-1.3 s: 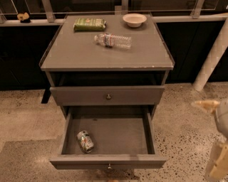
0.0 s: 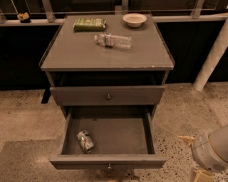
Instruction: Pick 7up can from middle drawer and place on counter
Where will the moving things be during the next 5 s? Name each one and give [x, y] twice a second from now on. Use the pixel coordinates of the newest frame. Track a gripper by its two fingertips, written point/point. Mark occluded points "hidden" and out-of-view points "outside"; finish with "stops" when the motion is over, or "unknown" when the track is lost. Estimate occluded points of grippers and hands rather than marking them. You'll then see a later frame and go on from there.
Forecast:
robot gripper: [178, 137]/[192, 181] [162, 142]/[172, 181] [149, 144]/[159, 181] [142, 145]/[151, 181] [128, 142]/[134, 181] [117, 138]/[119, 181] [116, 135]/[118, 176] [113, 130]/[114, 169] [108, 121]/[107, 157] [108, 120]/[105, 155] [108, 118]/[102, 153]

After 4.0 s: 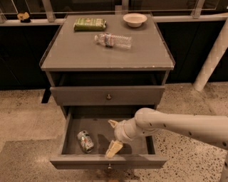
robot gripper: [108, 121]/[107, 157] [108, 120]/[105, 155] [108, 118]/[102, 153] [105, 115]/[98, 148] [99, 113]/[90, 143] [95, 114]/[85, 141] [94, 117]/[84, 145] [91, 120]/[82, 150] [89, 122]/[80, 152] [88, 124]/[79, 153] [87, 126]/[79, 153]

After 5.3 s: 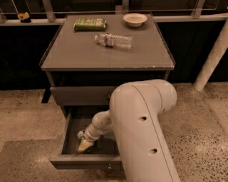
7up can: [85, 141] [85, 140] [84, 136] [85, 134] [85, 134] [89, 129] [92, 126] [95, 127] [98, 130] [101, 127] [111, 119]
robot gripper: [87, 127]/[79, 152] [87, 128]/[79, 150] [86, 130]/[81, 144] [86, 130]/[82, 141] [86, 130]/[82, 140] [90, 125]/[86, 136] [94, 119]/[89, 134] [98, 119]/[93, 136] [99, 121]/[95, 139] [103, 118]/[98, 137] [113, 111]/[108, 129]

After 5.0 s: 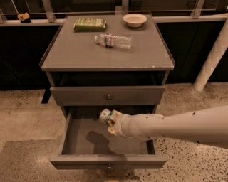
7up can: [111, 119] [122, 105] [126, 93] [129, 84] [132, 75] [136, 61] [136, 60] [137, 46] [139, 27] [138, 26] [139, 25]
robot gripper: [113, 111]/[108, 129] [125, 96]/[118, 114] [129, 84]/[122, 103] [132, 75]/[126, 95] [135, 65]/[129, 86] [140, 52]/[132, 74] [140, 50]/[132, 72] [139, 34]/[135, 58] [140, 15]/[138, 39] [138, 14]/[138, 38] [135, 14]/[140, 36]

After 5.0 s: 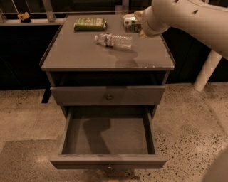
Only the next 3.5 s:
7up can: [139, 25] [139, 27] [140, 30] [140, 28] [140, 36] [141, 36] [141, 37] [143, 40]
clear plastic water bottle: [113, 41] [113, 41] [113, 41] [112, 41] [109, 40] stops
robot gripper: [135, 14]/[140, 36] [136, 16]/[142, 37] [136, 19]/[144, 38] [137, 18]/[146, 36] [136, 26]/[146, 42] [136, 27]/[147, 42] [136, 27]/[147, 42] [138, 29]/[150, 46]

